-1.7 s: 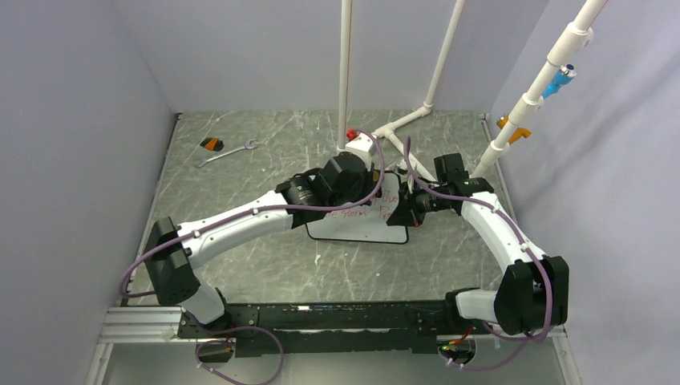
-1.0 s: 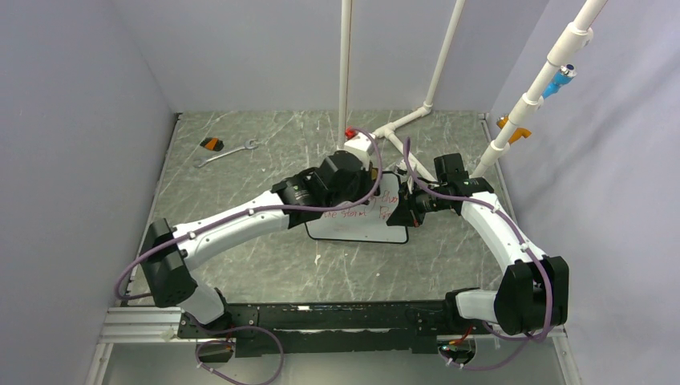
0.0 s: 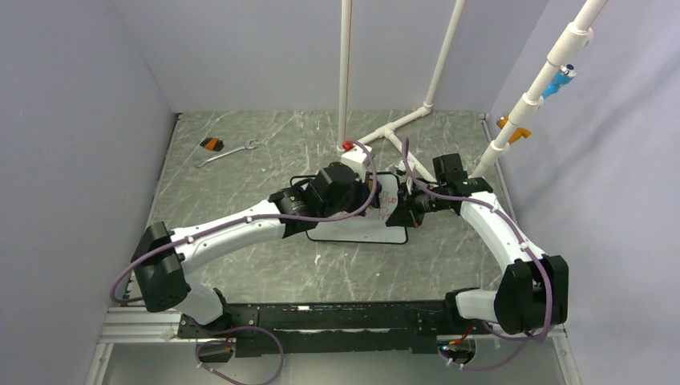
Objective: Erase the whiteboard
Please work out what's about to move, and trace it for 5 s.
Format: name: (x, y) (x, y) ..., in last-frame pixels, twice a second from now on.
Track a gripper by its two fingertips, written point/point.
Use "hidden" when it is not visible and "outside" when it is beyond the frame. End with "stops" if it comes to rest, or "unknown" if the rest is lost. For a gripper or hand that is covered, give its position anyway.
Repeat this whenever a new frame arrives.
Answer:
yellow and black eraser: (373, 191) (356, 190) (364, 190) (364, 188) (361, 186) (360, 186) (311, 186) (312, 184) (352, 178) (344, 181) (336, 183)
robot's left gripper: (371, 196)/(371, 196) (355, 196)/(356, 197) (367, 198)/(368, 198) (364, 193)/(364, 193) (363, 192)/(364, 192) (352, 191)/(353, 191) (306, 191)/(307, 191) (316, 190)/(317, 190) (348, 182)/(349, 182) (304, 184)/(305, 184) (345, 195)/(346, 195)

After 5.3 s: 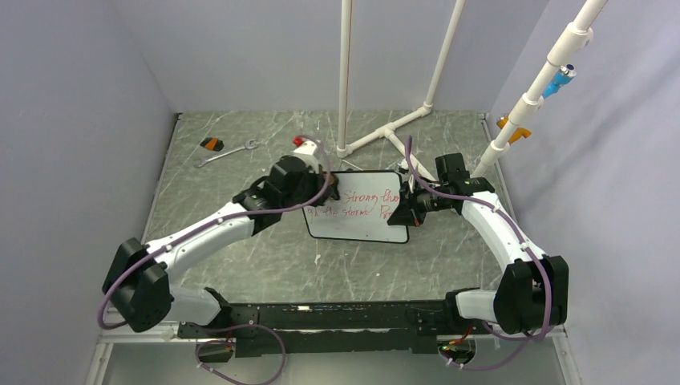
yellow and black eraser: (330, 185) (319, 189) (307, 193) (303, 201) (301, 210) (301, 206) (302, 200) (303, 195) (308, 200) (294, 194) (291, 196)
robot's left gripper: (330, 189)/(330, 189) (308, 190)/(309, 190) (310, 197)/(310, 197) (301, 216)/(301, 216) (303, 215)/(303, 216) (306, 216)/(307, 217) (294, 198)/(295, 199) (302, 199)/(303, 199) (305, 204)/(305, 204) (295, 199)/(295, 199) (292, 200)/(293, 200)

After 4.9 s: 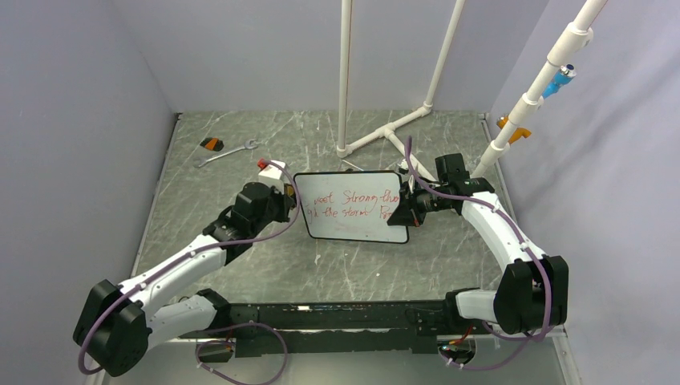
yellow and black eraser: (289, 195) (305, 202) (308, 203) (297, 197) (298, 210) (302, 205) (306, 201) (306, 195) (309, 195) (321, 191) (316, 188)
robot's left gripper: (291, 199)/(291, 199) (302, 206)/(303, 206) (307, 208)/(307, 208) (298, 200)/(298, 200) (294, 214)/(295, 215) (304, 211)/(305, 211) (306, 208)/(307, 208) (303, 189)/(304, 189) (313, 201)/(313, 202) (323, 194)/(324, 194) (313, 193)/(313, 193)

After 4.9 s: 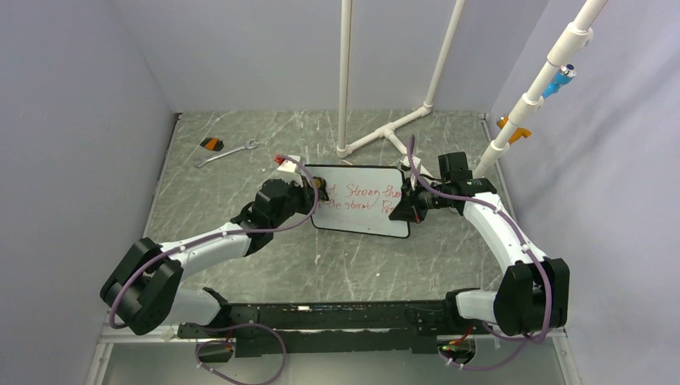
yellow and black eraser: (319, 187) (310, 190) (324, 189) (318, 187) (318, 186) (332, 187) (326, 187) stops
robot's left gripper: (319, 191)/(320, 191) (313, 195)/(314, 195) (325, 194)/(326, 194) (321, 192)/(322, 192) (321, 189)/(322, 189) (335, 192)/(336, 192) (323, 192)/(324, 192) stops

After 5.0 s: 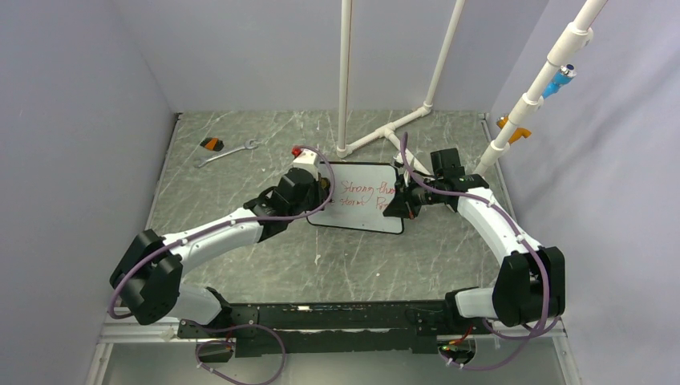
yellow and black eraser: (323, 187) (320, 187) (317, 187) (316, 188) (319, 191) (337, 193) (313, 184) (340, 186) (326, 184) (333, 188) (329, 192)
robot's left gripper: (322, 192)/(323, 192) (323, 193)/(324, 193) (320, 192)/(320, 192) (332, 197)/(332, 197) (314, 194)/(315, 194) (340, 199)/(340, 199) (315, 188)/(315, 188) (339, 190)/(339, 190) (324, 187)/(325, 188) (337, 195)/(338, 195) (327, 197)/(327, 197)

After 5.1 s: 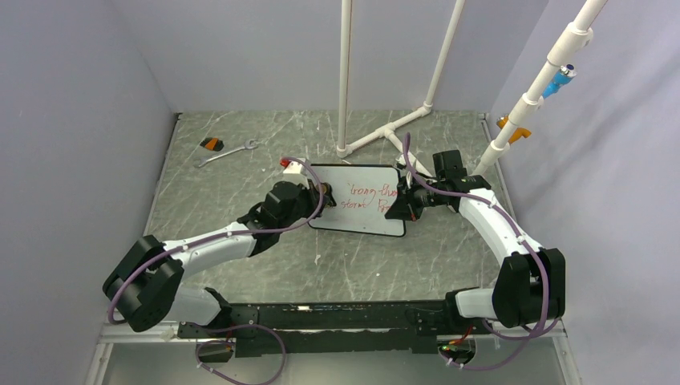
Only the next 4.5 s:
yellow and black eraser: (325, 194) (331, 192) (337, 190) (328, 188) (316, 186) (307, 186) (309, 189) (324, 190) (330, 186) (336, 183)
robot's left gripper: (327, 198)/(328, 198) (344, 203)/(345, 203) (328, 196)/(329, 196) (347, 185)/(348, 186) (317, 191)/(318, 192) (303, 190)/(304, 190) (327, 196)/(328, 196) (318, 194)/(319, 194) (334, 188)/(334, 188) (333, 189)/(334, 189)

